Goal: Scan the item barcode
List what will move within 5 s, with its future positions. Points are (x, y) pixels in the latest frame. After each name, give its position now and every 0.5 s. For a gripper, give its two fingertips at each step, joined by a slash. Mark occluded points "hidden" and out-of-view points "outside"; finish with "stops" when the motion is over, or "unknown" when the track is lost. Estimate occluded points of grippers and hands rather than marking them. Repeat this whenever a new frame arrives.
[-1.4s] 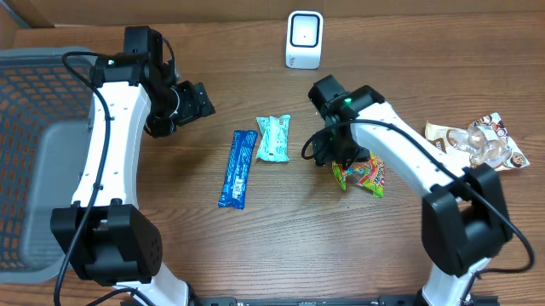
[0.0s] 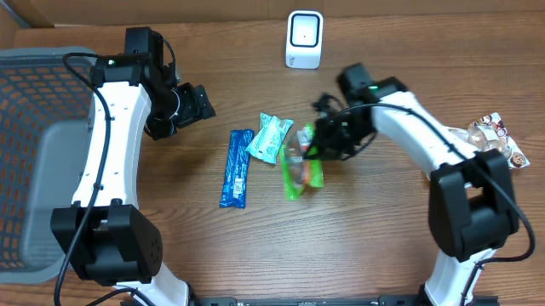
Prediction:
green snack bag: (301, 162) (336, 157) (343, 156) (337, 139) (338, 136) (330, 133) (340, 154) (342, 160) (348, 138) (343, 127) (358, 117)
robot's left gripper: (179, 129)/(211, 114) (180, 127)/(212, 112) (178, 126)/(213, 111) (177, 126)/(212, 111) (177, 126)/(212, 111) (178, 126)/(211, 112) (178, 127)/(211, 113) (189, 127)/(222, 115) stops
robot's right gripper: (307, 158)/(307, 158) (373, 148)/(387, 154) (352, 139)/(354, 140) (352, 150)/(365, 152) (361, 121)/(385, 135) (342, 139)/(345, 142) (353, 163)/(357, 164) (350, 153)/(352, 154) (349, 136)/(349, 136) (346, 122)/(346, 122) (348, 121)/(348, 121)

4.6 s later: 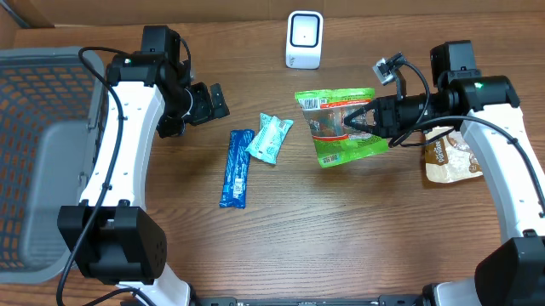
green snack bag: (341, 126) (362, 114) (373, 93) (350, 28) (339, 28) (339, 30) (337, 36) (333, 44) (329, 51) hidden (436, 125)
robot's right gripper: (346, 122)/(346, 122) (351, 116)/(351, 116) (375, 89)/(375, 89) (354, 35)/(354, 35) (336, 22)/(336, 22) (333, 20)/(333, 20) (322, 33)/(322, 33) (319, 31)/(319, 31) (327, 33)/(327, 33) (330, 72)/(330, 72) (470, 118)/(470, 118)

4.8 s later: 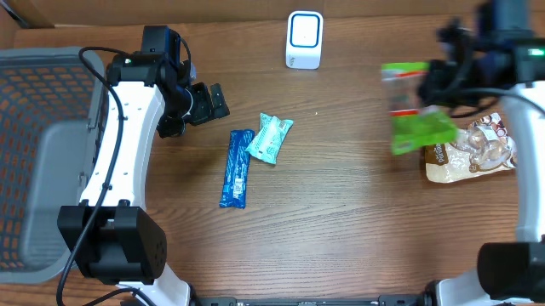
green snack bag: (417, 107) (463, 153) (449, 160) (444, 163) stops
small teal packet: (270, 138) (270, 138) (270, 138) (273, 140) (278, 145) (285, 149) (295, 149) (299, 146) (300, 141) (291, 137) (312, 113)
robot's right gripper: (426, 94)/(426, 95) (470, 117)/(495, 141) (365, 71)/(394, 82) (288, 116)/(307, 126) (270, 144)/(283, 150) (306, 154)/(321, 150) (313, 145)/(339, 155) (305, 152)/(315, 157) (327, 133)/(350, 146) (300, 138)/(310, 146) (322, 134)/(322, 134)

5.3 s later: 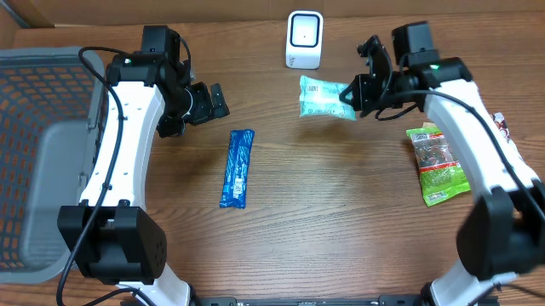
small teal packet: (327, 98) (336, 84) (326, 26) (331, 11) (325, 12) (326, 13) (321, 17) (346, 45) (447, 98) (453, 131) (453, 158)
robot's right gripper: (343, 98)/(344, 98) (354, 83)/(354, 83) (345, 18)/(345, 17) (337, 9)/(338, 9) (326, 16)/(326, 16) (334, 12)/(334, 12) (324, 22)/(324, 22) (346, 78)/(346, 78) (467, 111)/(467, 111) (471, 138)/(494, 161) (420, 103)/(447, 122)

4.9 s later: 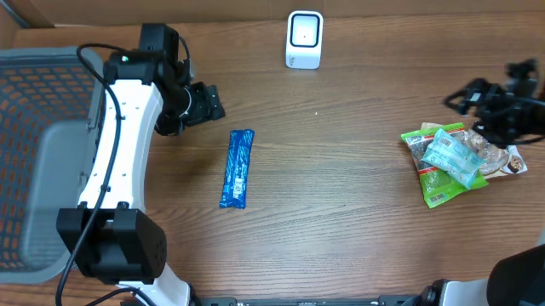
long blue snack bar: (237, 168) (237, 168) (237, 168) (237, 168) (238, 168) (273, 165) (295, 162) (295, 162) (295, 162) (295, 159) (292, 175)
robot's left gripper: (187, 125)/(221, 114) (152, 102)/(194, 90) (150, 105)/(193, 93) (160, 107)/(198, 95) (171, 108)/(208, 98) (182, 109)/(216, 99) (192, 107)/(227, 98) (198, 110)/(234, 101) (199, 107)/(236, 97) stops
robot's right gripper: (443, 103)/(469, 125) (313, 115)/(342, 120) (257, 139)/(280, 141) (244, 149)/(261, 151) (240, 156)/(247, 157) (296, 150)/(298, 151) (305, 141)/(331, 148) (308, 128)/(326, 121) (309, 130)/(324, 127) (317, 138)/(328, 143) (323, 140)/(350, 139)

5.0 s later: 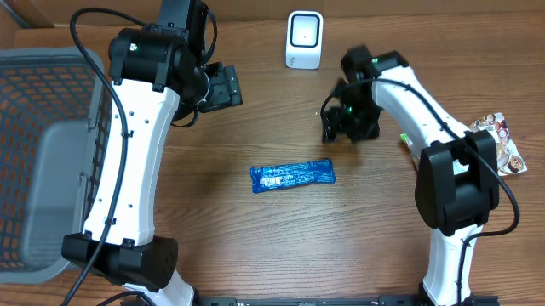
long blue snack bar: (292, 175) (292, 175) (292, 178) (293, 181) (296, 176) (311, 168) (319, 164) (322, 162) (321, 142) (312, 108) (310, 87)
robot's right gripper: (323, 140)/(350, 139) (299, 170)/(310, 157) (308, 171)/(314, 168) (292, 176)/(313, 163) (297, 175)/(308, 168) (318, 153)/(335, 156) (318, 160)/(325, 159) (321, 163)/(322, 162) (322, 131)/(323, 130) (308, 106)/(309, 106) (318, 83)/(319, 83)

